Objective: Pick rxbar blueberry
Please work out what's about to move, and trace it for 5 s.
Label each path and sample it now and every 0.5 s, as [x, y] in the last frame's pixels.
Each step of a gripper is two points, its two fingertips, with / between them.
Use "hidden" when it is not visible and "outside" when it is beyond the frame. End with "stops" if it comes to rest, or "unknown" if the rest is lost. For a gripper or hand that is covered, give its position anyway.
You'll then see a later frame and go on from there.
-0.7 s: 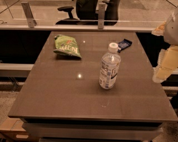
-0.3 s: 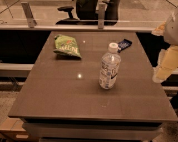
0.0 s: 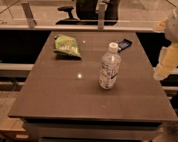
robot gripper: [154, 30]/[158, 78] [152, 20]/[158, 68] [146, 13]/[159, 58] [139, 8]/[161, 48] [136, 4]/[161, 43] [133, 3]/[156, 41] [126, 9]/[148, 41] [124, 13]/[144, 43] [121, 18]/[140, 46] [118, 23]/[136, 48] [115, 26]/[133, 50]

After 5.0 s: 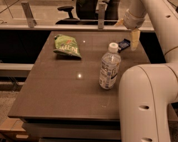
dark blue rxbar blueberry bar: [123, 45] [123, 45] [123, 45] [123, 45] [123, 45] [123, 45] [123, 46] [123, 46] [122, 45] [121, 43] [123, 39]
robot gripper: [115, 26]/[133, 50] [114, 27]/[133, 50] [112, 30]/[133, 51] [111, 33]/[132, 53] [109, 39]/[129, 53] [112, 41]/[129, 52] [114, 42]/[128, 51] [117, 43]/[126, 50] [117, 41]/[124, 48] [116, 38]/[123, 46] [118, 34]/[124, 42]

